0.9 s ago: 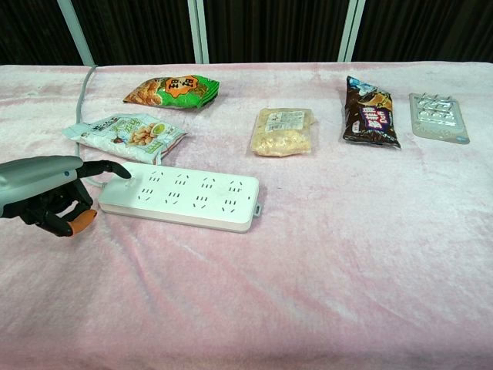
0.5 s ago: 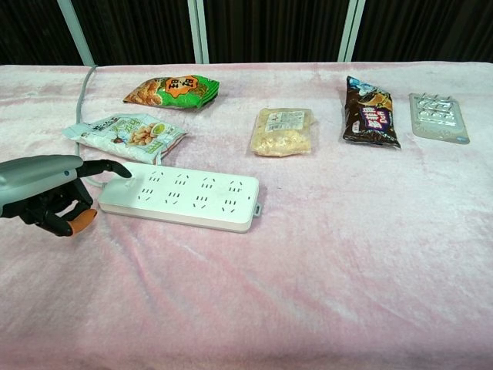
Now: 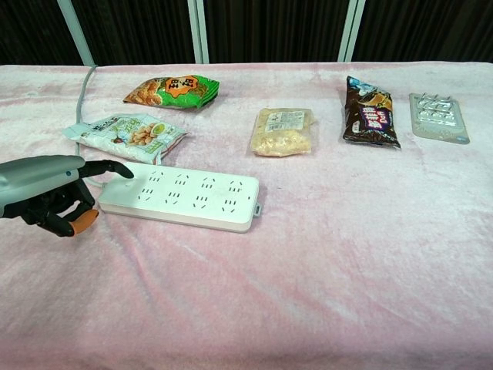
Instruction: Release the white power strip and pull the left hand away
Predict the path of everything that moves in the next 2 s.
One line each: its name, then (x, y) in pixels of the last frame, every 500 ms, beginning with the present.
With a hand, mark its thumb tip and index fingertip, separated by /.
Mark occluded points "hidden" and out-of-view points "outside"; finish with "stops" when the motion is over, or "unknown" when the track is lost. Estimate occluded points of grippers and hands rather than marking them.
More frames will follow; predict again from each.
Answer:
robot hand: (97, 212)/(132, 176) (97, 215)/(132, 180) (99, 218)/(134, 183) (89, 207)/(119, 181) (31, 153)/(52, 74)

